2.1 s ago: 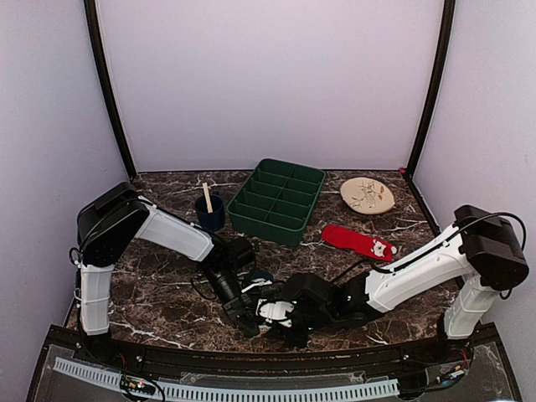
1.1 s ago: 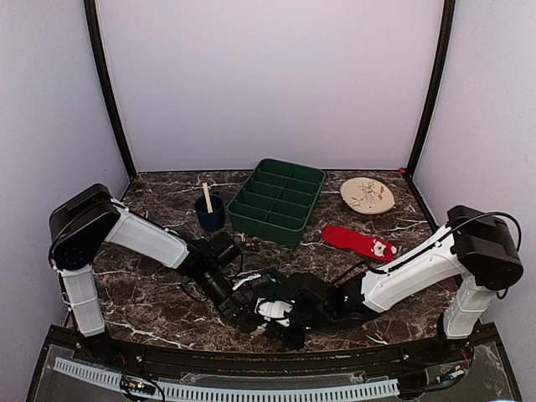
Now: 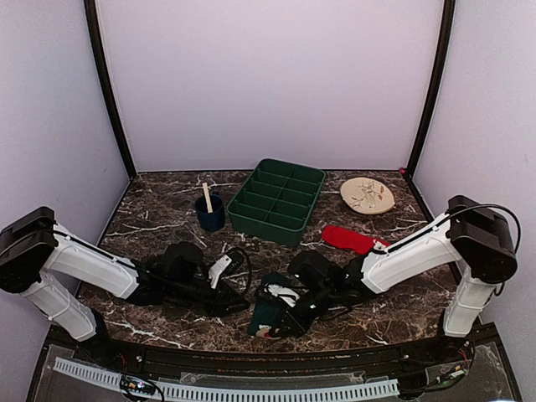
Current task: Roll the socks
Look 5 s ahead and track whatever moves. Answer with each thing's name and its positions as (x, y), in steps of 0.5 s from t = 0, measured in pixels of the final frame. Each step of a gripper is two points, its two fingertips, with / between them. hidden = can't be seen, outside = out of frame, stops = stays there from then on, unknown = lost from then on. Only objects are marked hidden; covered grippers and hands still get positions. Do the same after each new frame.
dark green sock: (268, 305) (269, 307) (271, 307) (272, 307) (272, 307) (272, 307) (273, 307) (275, 306) stops
robot's left gripper: (244, 300)/(249, 306) (247, 309)/(250, 317) (264, 326)/(264, 338) (263, 336)/(262, 346) (262, 330)/(261, 341) (261, 333)/(259, 346) (264, 339)/(263, 340) (263, 334)/(262, 336) (269, 327)/(269, 329) (264, 325)/(264, 326) (261, 327)/(261, 327)
robot's right gripper: (271, 334)/(272, 333) (275, 336)/(275, 335) (276, 338)/(277, 338) (276, 339)/(277, 339) (274, 339)/(275, 339) (274, 339)/(274, 339) (275, 340)/(276, 340) (274, 331)/(280, 330) (289, 325)/(296, 323) (299, 314)/(306, 308) (289, 323)/(295, 309)

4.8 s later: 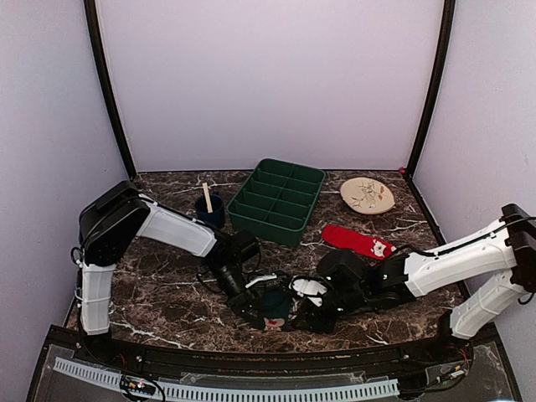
robot's left gripper: (262, 326)/(262, 326) (260, 327)/(260, 327) (259, 326)/(259, 326) (259, 326)/(259, 326) (259, 326)/(259, 326) (259, 326)/(259, 326) (259, 325)/(259, 326) (255, 321)/(256, 324) (252, 312)/(254, 316) (248, 300)/(250, 307) (261, 310)/(260, 322)
robot's right gripper: (292, 325)/(298, 314) (282, 332)/(287, 313) (275, 332)/(280, 312) (274, 333)/(277, 316) (273, 334)/(276, 319) (274, 334)/(276, 326) (275, 328)/(275, 326) (275, 325)/(276, 323) (276, 324)/(277, 323) (282, 328)/(283, 327) (288, 332)/(289, 331)

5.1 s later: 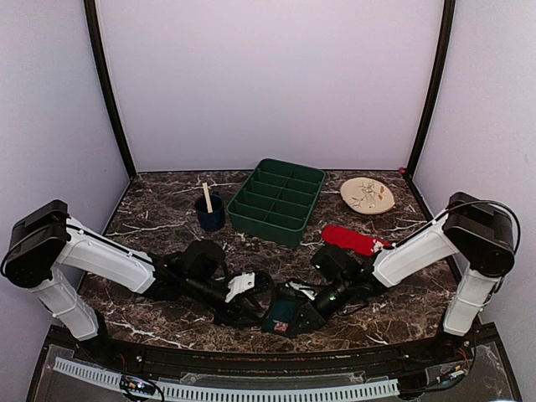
robot's left gripper: (261, 310)/(261, 322) (271, 315)/(268, 327) (270, 322)/(267, 335) (274, 325)/(270, 337) (276, 328)/(274, 333) (279, 329)/(279, 331) (273, 324)/(272, 325) (267, 322)/(267, 322) stops
robot's right gripper: (289, 333)/(289, 332) (290, 335)/(291, 335) (290, 334)/(290, 334) (289, 334)/(290, 334) (291, 334)/(291, 334) (291, 330)/(296, 328) (298, 322)/(305, 318) (296, 323)/(303, 312) (286, 326)/(293, 311) (278, 333)/(284, 317) (278, 329)/(279, 326)

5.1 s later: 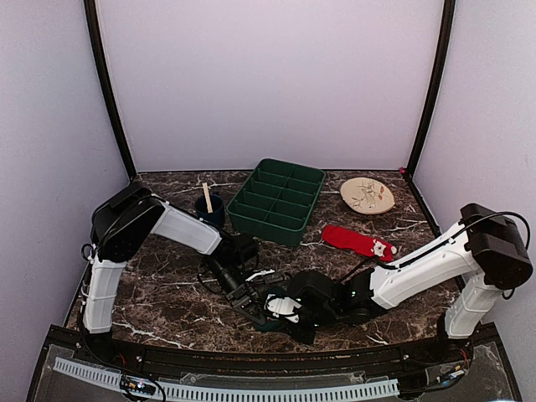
robot's left gripper: (264, 323)/(263, 323) (256, 317)/(256, 318) (251, 303)/(253, 306) (239, 288)/(242, 293) (254, 298)/(255, 307) (271, 308)/(270, 320) (272, 321)/(270, 333) (275, 323)/(272, 335) (277, 330)/(276, 333) (276, 328)/(275, 330) (276, 320)/(276, 322)
robot's right gripper: (278, 329)/(279, 327) (278, 329)/(278, 327) (278, 328)/(279, 326) (283, 326)/(284, 324) (286, 330)/(287, 330) (288, 333)/(289, 333) (289, 334)/(289, 334) (287, 335)/(288, 334) (289, 335)/(290, 335) (292, 325)/(298, 324) (300, 316)/(307, 313)

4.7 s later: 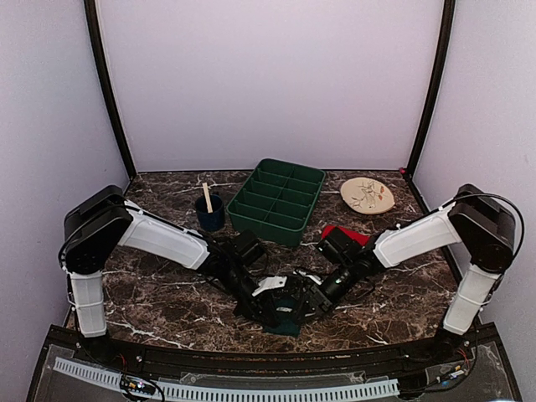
dark green sock: (284, 315) (282, 314) (279, 315) (276, 317) (275, 317) (275, 317) (275, 317) (278, 317) (278, 317) (276, 318) (275, 321)
robot's left gripper: (276, 323)/(275, 325) (274, 321)/(273, 322) (271, 325)/(271, 326) (269, 325)/(268, 325) (268, 324)/(267, 324) (267, 323)/(267, 323) (265, 320)/(265, 322) (262, 315)/(262, 317) (247, 297)/(250, 303) (249, 294)/(251, 304) (258, 309)/(257, 322)
robot's right gripper: (295, 321)/(301, 320) (307, 312)/(314, 307) (301, 314)/(309, 305) (280, 328)/(288, 314) (279, 333)/(286, 318) (280, 329)/(282, 325) (281, 331)/(282, 329) (283, 331)/(284, 328) (286, 331)/(287, 329) (283, 329)/(284, 328) (281, 329)/(282, 328)

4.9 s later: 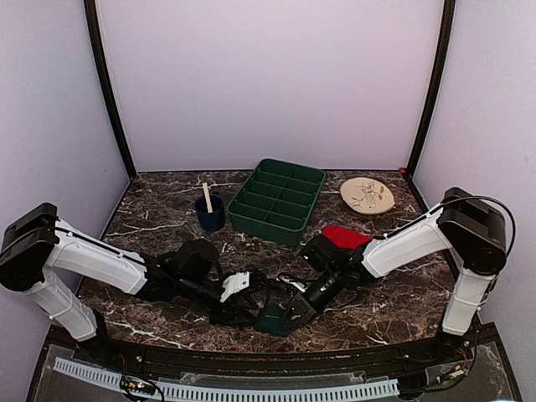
robot's left gripper: (257, 308)/(257, 321) (265, 316)/(263, 330) (267, 323)/(265, 336) (270, 335)/(269, 338) (266, 332)/(265, 335) (269, 325)/(268, 326) (268, 326)/(268, 327) (269, 326)/(269, 327) (268, 326)/(268, 327) (268, 326)/(268, 327) (266, 319)/(266, 320)
robot's right gripper: (281, 328)/(282, 328) (282, 331)/(283, 331) (283, 333)/(284, 333) (285, 335)/(286, 335) (284, 330)/(289, 328) (293, 320)/(299, 315) (299, 305)/(306, 295) (292, 329)/(300, 314) (282, 333)/(289, 316) (285, 330)/(288, 324) (285, 328)/(286, 326)

